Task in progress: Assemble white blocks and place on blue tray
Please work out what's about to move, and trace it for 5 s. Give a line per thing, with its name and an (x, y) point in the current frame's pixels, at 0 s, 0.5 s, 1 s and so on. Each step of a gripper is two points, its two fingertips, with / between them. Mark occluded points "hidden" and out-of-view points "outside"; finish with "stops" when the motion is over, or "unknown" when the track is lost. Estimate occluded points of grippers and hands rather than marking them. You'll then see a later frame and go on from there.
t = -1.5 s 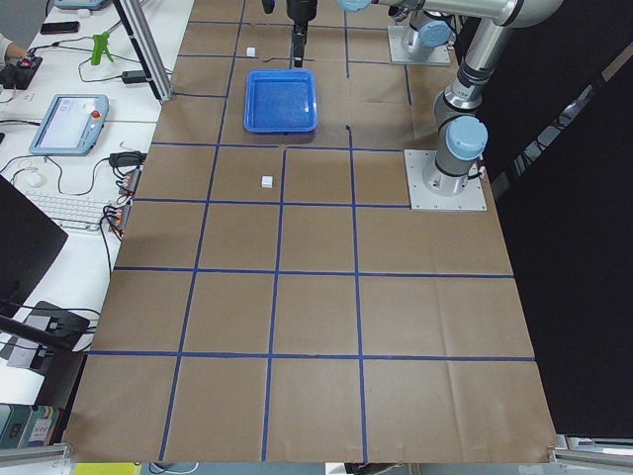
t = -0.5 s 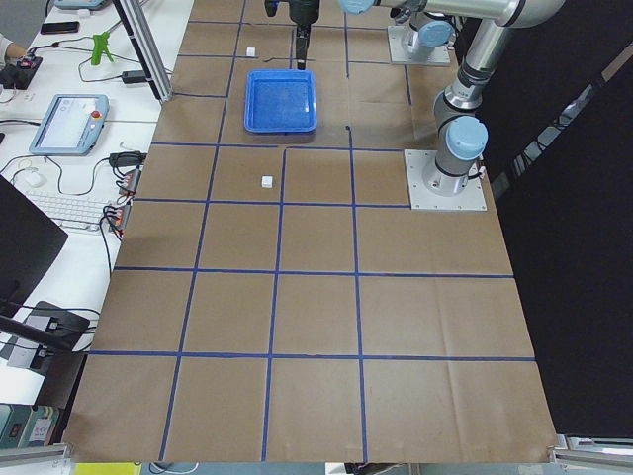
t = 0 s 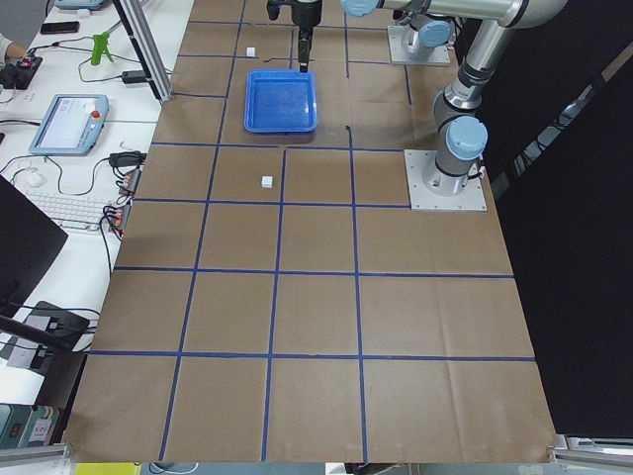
small white block: (267, 182) (267, 182) (267, 182) (267, 182) (267, 182) (267, 182) (268, 177) (272, 154) (276, 132) (280, 112) (281, 110)
left gripper: outside outside outside outside outside outside (243, 35)/(266, 35) (244, 40)/(263, 40) (245, 44)/(261, 44) stops
right gripper: (304, 72)/(303, 63) (300, 100)/(297, 91) (297, 128)/(292, 119) (292, 152)/(285, 143) (284, 164)/(277, 156) (276, 177)/(269, 169) (270, 180)/(263, 174) (276, 156)/(267, 153) (281, 131)/(271, 132) (286, 110)/(275, 113) (289, 108)/(275, 110)

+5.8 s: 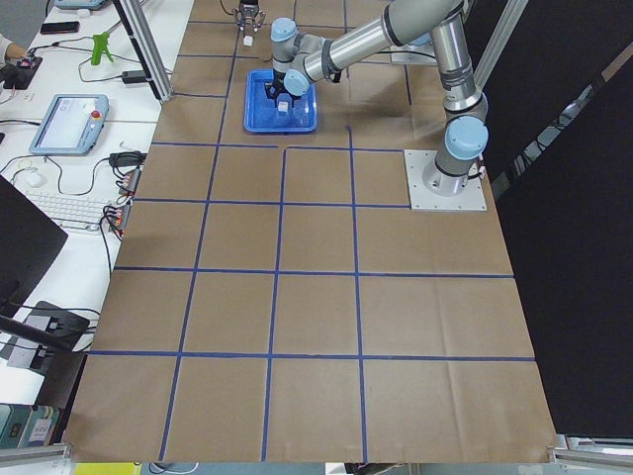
small white block: (248, 41) (258, 26) (266, 43) (274, 61) (276, 73) (279, 85) (282, 97) stops
left gripper: (243, 38)/(254, 38) (253, 23)/(264, 23) (261, 40)/(272, 40) (269, 58)/(279, 58) (271, 70)/(282, 70) (274, 82)/(285, 82) (277, 94)/(288, 94) stops
right gripper: (293, 105)/(275, 106) (295, 96)/(271, 96) (309, 75)/(283, 77) (323, 54)/(296, 58) (321, 54)/(302, 55) (318, 56)/(307, 52) (316, 57)/(313, 49) stops

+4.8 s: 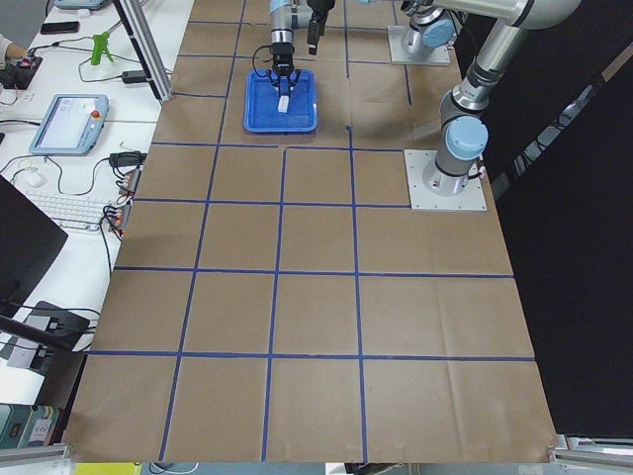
left gripper: (279, 97)/(290, 97) (279, 97)/(290, 97) (279, 97)/(290, 97) (279, 97)/(290, 97) (279, 97)/(290, 97) (279, 97)/(290, 97) (280, 98)/(291, 98) (276, 94)/(290, 94) (269, 86)/(288, 86) (261, 78)/(286, 78) (271, 58)/(296, 58)

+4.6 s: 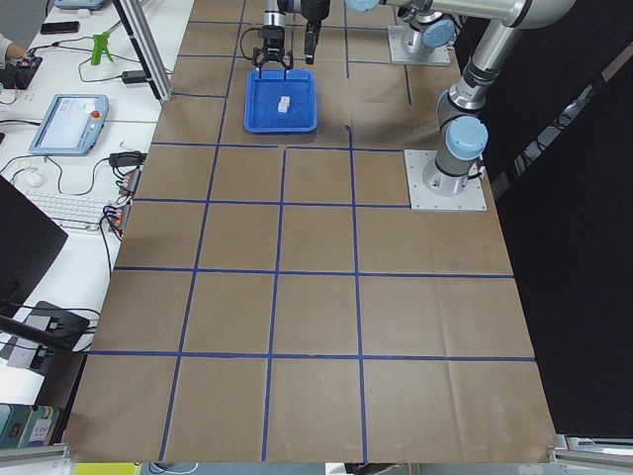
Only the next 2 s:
left gripper: (260, 77)/(286, 77) (273, 54)/(298, 54) (287, 31)/(309, 31) outside outside

